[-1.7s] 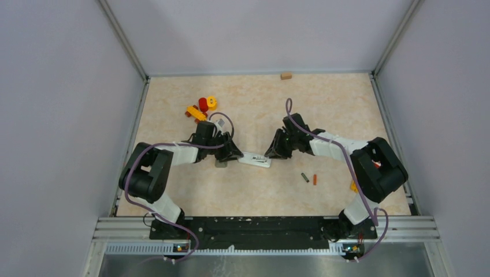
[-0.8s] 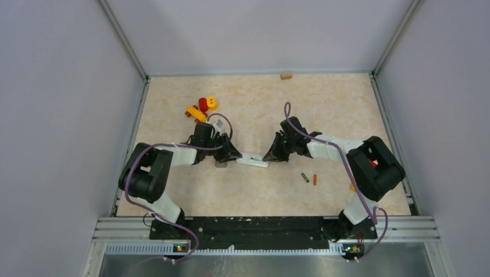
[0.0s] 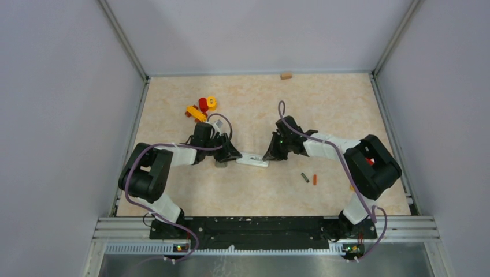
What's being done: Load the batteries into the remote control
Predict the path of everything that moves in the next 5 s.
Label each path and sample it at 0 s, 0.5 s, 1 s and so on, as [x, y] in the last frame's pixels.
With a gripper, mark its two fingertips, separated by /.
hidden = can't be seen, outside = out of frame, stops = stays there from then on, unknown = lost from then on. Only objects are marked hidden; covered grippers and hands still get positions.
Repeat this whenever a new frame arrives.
white remote control: [253, 159] [253, 159] [253, 159] [253, 159] hidden hidden hidden hidden hidden [286, 132] [286, 132]
grey remote control: [222, 153] [222, 153] [222, 153] [222, 153] [222, 153] [222, 153] [222, 153] [222, 153] hidden hidden [239, 142]
grey battery cover: [221, 160] [221, 160] [221, 160] [221, 160] [221, 160] [221, 160] [221, 160] [221, 160] hidden hidden [243, 147]
robot's left gripper: [238, 157]/[242, 155] [238, 158]/[242, 155] [237, 158]/[242, 155] [223, 145]/[235, 139] [200, 150]/[216, 139] [201, 152]/[217, 142] [201, 150]/[217, 139] [192, 146]/[208, 134] [174, 146]/[189, 130] [175, 149]/[190, 133] [207, 148]/[218, 136]
robot's right gripper: [264, 159]/[264, 159] [262, 159]/[264, 160] [262, 159]/[265, 159] [249, 152]/[268, 146] [253, 169]/[263, 152] [259, 156]/[266, 148] [284, 137]/[294, 135] [267, 134]/[286, 131] [214, 157]/[234, 154] [220, 154]/[230, 152] [244, 151]/[253, 145]

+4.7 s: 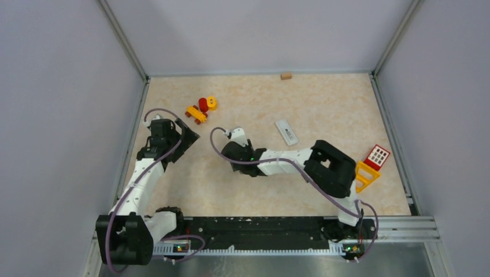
grey remote control: hidden [239, 142] [236, 149] [238, 154] [249, 155] [248, 159] stops
grey battery cover: hidden [243, 147] [241, 153] [244, 158] [255, 158] [254, 163] stops
robot's left gripper: [184, 151]/[198, 136] [220, 148]/[229, 139] [229, 149]/[233, 143] [236, 150]/[238, 148] [242, 150]/[244, 149] [241, 155]/[244, 154] stops
robot's right gripper: [237, 160]/[247, 156] [238, 148]/[245, 140] [237, 157]/[241, 147] [239, 163]/[247, 148] [257, 151]/[267, 153] [259, 161]/[263, 163] [257, 162]/[261, 164] stops

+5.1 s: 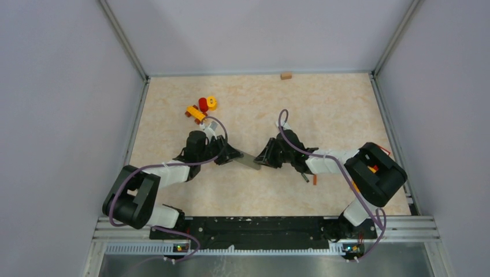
grey remote control: [248, 159] [247, 159] [248, 159] [249, 159] [249, 160] [249, 163] [247, 162] [247, 160] [249, 156] [248, 145] [242, 139]
grey battery cover: [254, 163] [253, 162] [254, 162] [255, 162] [255, 158] [267, 157] [270, 158] [270, 158] hidden [270, 158] [270, 158]
robot's left gripper: [240, 156]/[242, 155] [239, 157]/[242, 155] [239, 154]/[242, 153] [241, 156]/[243, 154] [240, 157]/[243, 155] [241, 160]/[244, 159] [240, 153]/[243, 152] [243, 153]/[245, 155] [248, 148]/[249, 151] [251, 130]/[253, 131] [245, 126]/[248, 126]
robot's right gripper: [255, 160]/[258, 162] [254, 160]/[257, 162] [254, 157]/[256, 160] [257, 158]/[259, 160] [260, 156]/[261, 158] [265, 146]/[268, 148] [261, 148]/[274, 147] [256, 164]/[260, 155] [252, 163]/[252, 161] [250, 149]/[250, 147] [255, 138]/[261, 135]

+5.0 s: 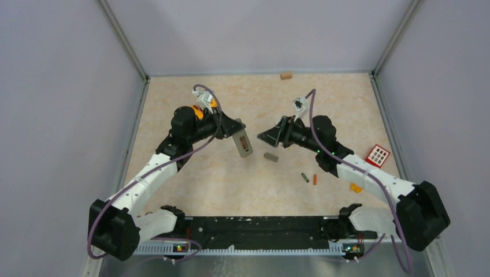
grey remote control: [241, 138] [237, 140] [236, 141] [238, 140] [245, 140] [256, 139] [268, 137] [275, 137] [280, 136] [283, 135] [283, 133]
orange battery: [315, 180] [315, 180] [315, 180] [314, 179] [308, 170] [296, 152] [283, 135] [281, 134] [283, 140] stops
robot's left gripper: [242, 125]/[244, 125] [232, 125]/[235, 125] [236, 128]/[239, 128] [238, 128]/[241, 128] [245, 127]/[247, 127] [254, 123]/[255, 123] [269, 125]/[270, 124] [280, 121]/[280, 120] [283, 123]/[284, 121] stops
robot's right gripper: [259, 135]/[267, 133] [305, 152]/[313, 155] [313, 172]/[319, 174] [315, 178]/[317, 178] [306, 155]/[307, 156] [280, 136]/[280, 135] [277, 127]/[277, 126] [280, 137]/[281, 137] [282, 140]/[283, 140] [280, 139]/[282, 139] [274, 134]/[282, 134]

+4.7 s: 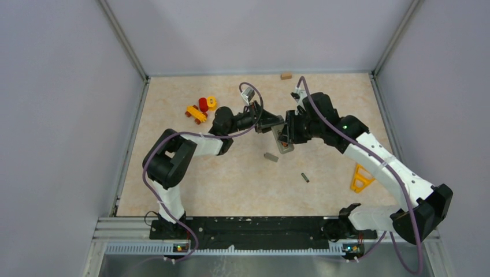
grey remote control: [283, 135] [283, 132] [283, 124] [283, 114] [283, 111] [283, 111] [281, 113] [277, 118] [269, 127] [265, 133] [262, 131]
orange battery: [284, 141] [285, 137] [285, 129] [284, 118] [284, 115] [283, 113] [281, 115] [278, 122] [269, 132] [265, 138] [262, 137]
robot's left gripper: [284, 122]/[284, 120] [284, 120]/[284, 117] [284, 115]/[283, 112] [285, 99]/[283, 96] [284, 98]/[282, 95] [284, 97]/[282, 94] [283, 98]/[282, 95] [278, 102]/[277, 100] [271, 112]/[271, 111] [269, 119]/[270, 119] [267, 118]/[268, 118]
robot's right gripper: [278, 139]/[283, 138] [274, 129]/[283, 128] [286, 120]/[302, 122] [284, 124]/[292, 131] [286, 114]/[289, 120] [283, 116]/[284, 118] [281, 118]/[283, 121] [277, 121]/[287, 128] [284, 121]/[295, 124] [268, 138]/[275, 135] [265, 137]/[270, 134]

